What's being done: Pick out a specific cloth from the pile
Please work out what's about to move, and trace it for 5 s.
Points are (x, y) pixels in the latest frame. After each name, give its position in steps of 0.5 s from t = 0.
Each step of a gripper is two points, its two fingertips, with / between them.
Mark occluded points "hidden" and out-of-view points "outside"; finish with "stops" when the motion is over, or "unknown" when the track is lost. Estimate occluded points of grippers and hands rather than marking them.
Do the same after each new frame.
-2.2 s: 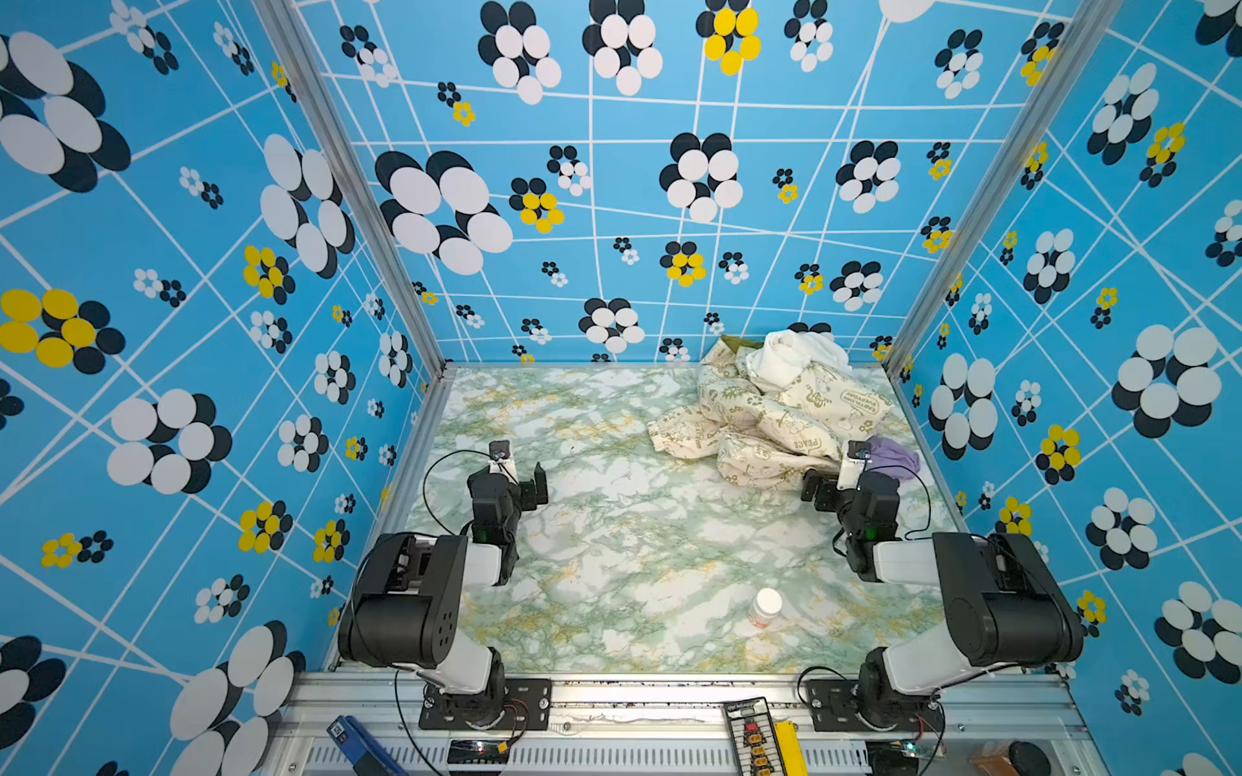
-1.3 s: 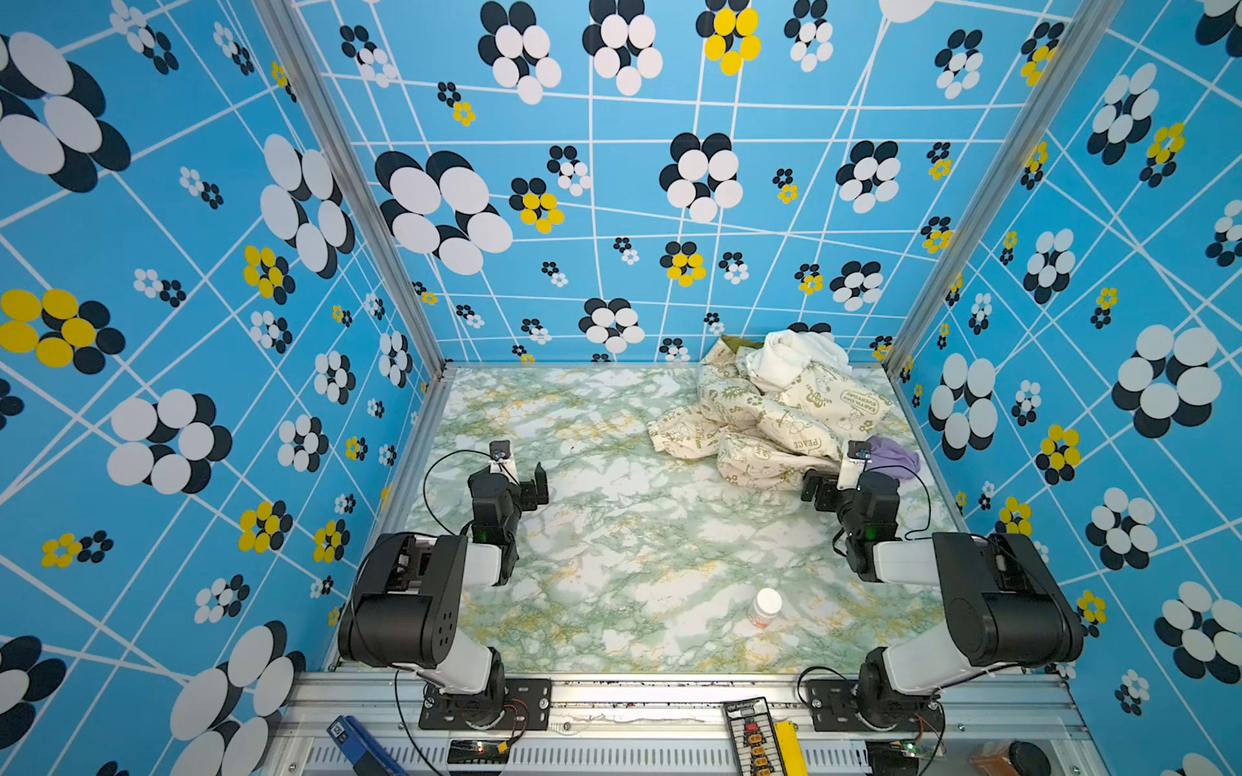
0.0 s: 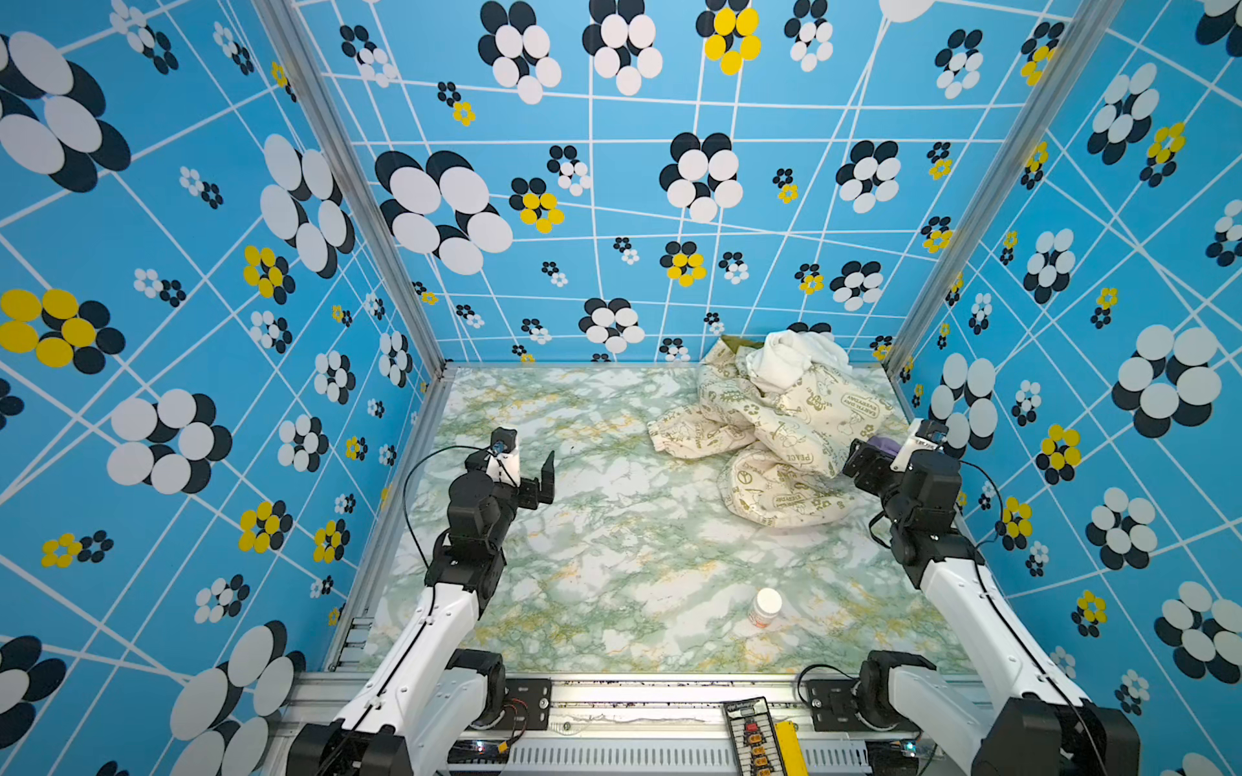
purple cloth: (883, 454) (883, 454) (883, 454) (883, 454) (883, 451) (884, 442) (885, 427) (889, 411) (879, 402) (797, 420) (718, 467)
right gripper: (850, 448)/(887, 462) (866, 460)/(898, 460) (867, 465)/(898, 461) (864, 464)/(889, 460) (869, 455)/(888, 452) (886, 418)/(898, 416) (896, 377)/(904, 375) (906, 335)/(914, 331) (910, 293)/(918, 289) (781, 314)/(788, 310) (661, 387)/(672, 381)

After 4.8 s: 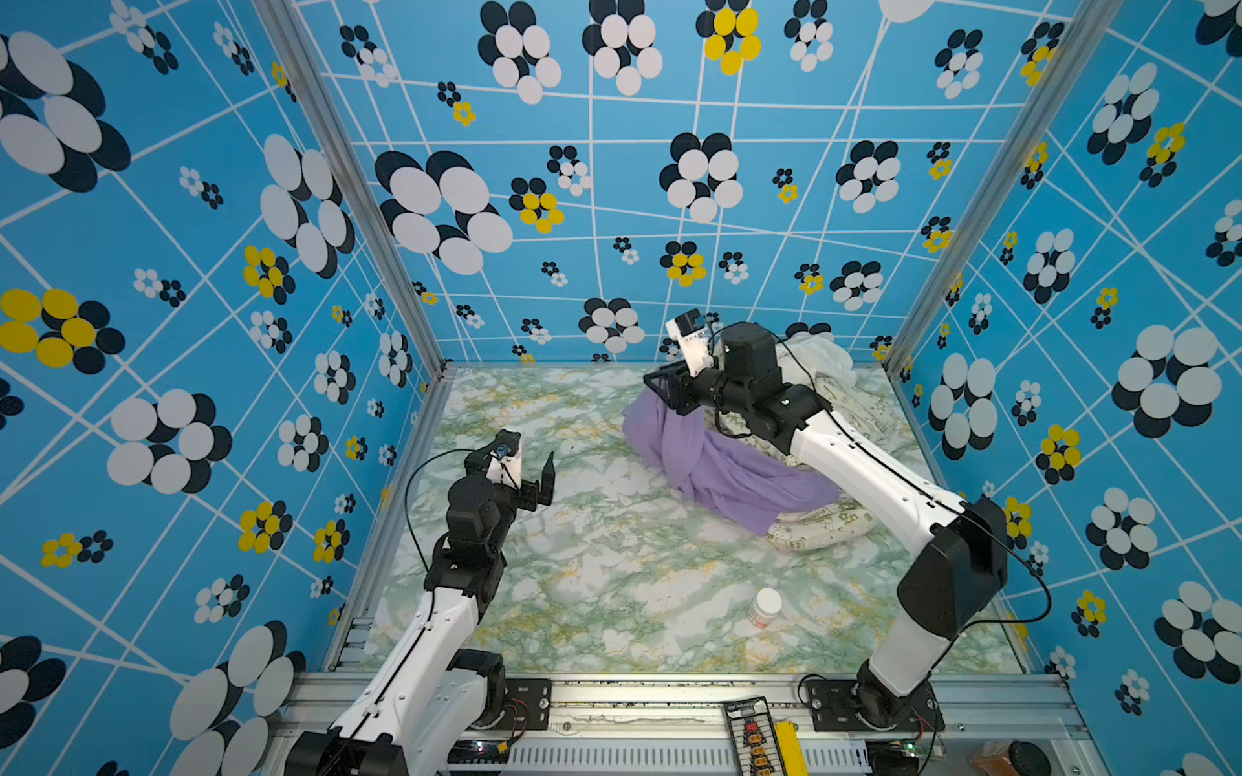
purple cloth: (722, 464) (709, 475) (706, 477) (706, 477) (695, 470) (651, 429) (588, 383) (563, 412) (577, 429) stops
left gripper: (501, 450)/(553, 452) (501, 452)/(553, 452) (501, 452)/(555, 452) (503, 452)/(555, 452) (503, 452)/(556, 453) (503, 452)/(557, 454) (503, 452)/(557, 454) (501, 449)/(555, 451) (504, 442)/(554, 443) (527, 435)/(565, 442) (536, 449)/(559, 449)
right gripper: (646, 380)/(652, 376) (692, 400)/(714, 391) (725, 445)/(749, 433) (741, 483)/(755, 471) (732, 444)/(741, 438) (673, 380)/(680, 376) (596, 320)/(602, 315) (589, 351)/(600, 340) (614, 381)/(632, 365) (681, 400)/(712, 391) (711, 429)/(750, 423)

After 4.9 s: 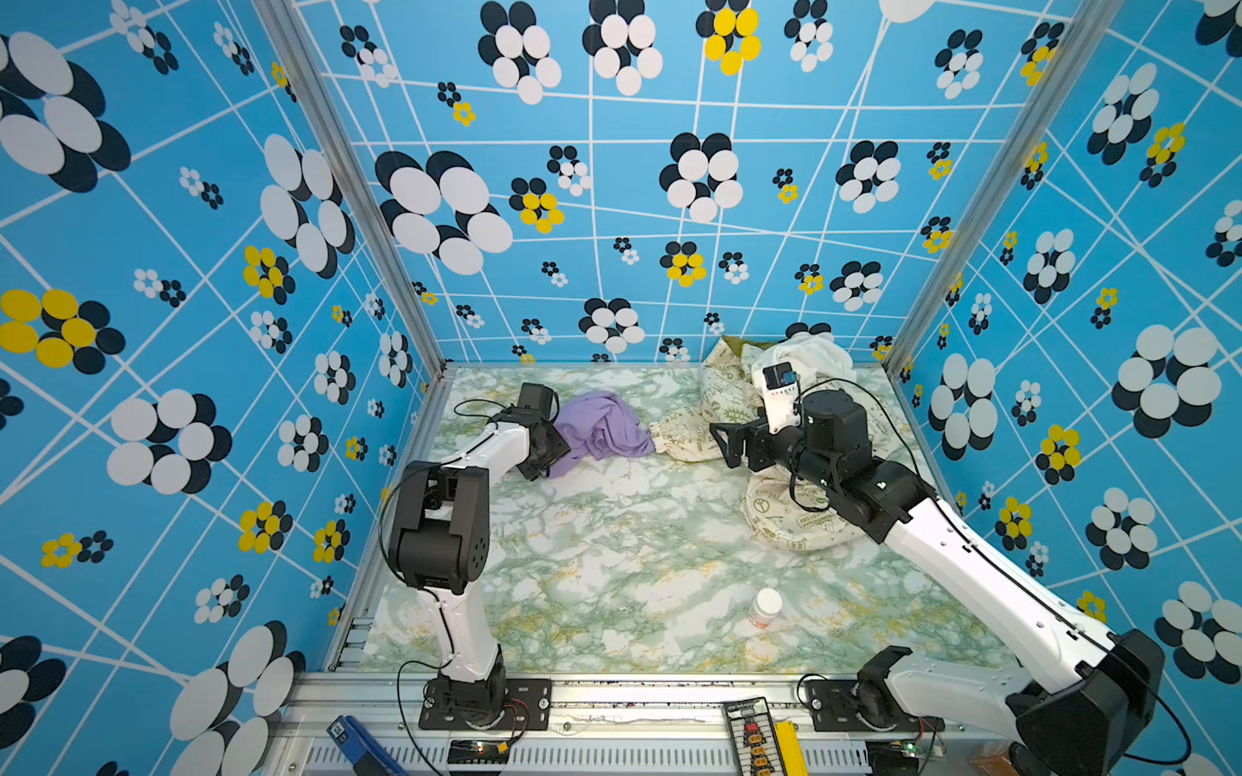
purple cloth: (580, 431) (574, 429) (522, 389) (533, 429) (536, 440) stops
left gripper: (538, 454)/(565, 454) (528, 427)/(538, 427) (508, 318)/(518, 318) (534, 420)/(543, 422) (532, 477)/(562, 480) (545, 435)/(560, 438) (552, 449)/(576, 451) (549, 442)/(582, 452) (499, 438)/(547, 437) (485, 464)/(534, 464) (487, 460)/(534, 460)
right gripper: (710, 427)/(749, 421) (712, 438)/(755, 433) (718, 431)/(760, 427) (718, 437)/(761, 433) (717, 440)/(761, 436) (716, 443)/(761, 440) (720, 444)/(764, 440) (726, 444)/(770, 440) (782, 454)/(827, 454) (813, 483)/(860, 483) (803, 476)/(847, 478)

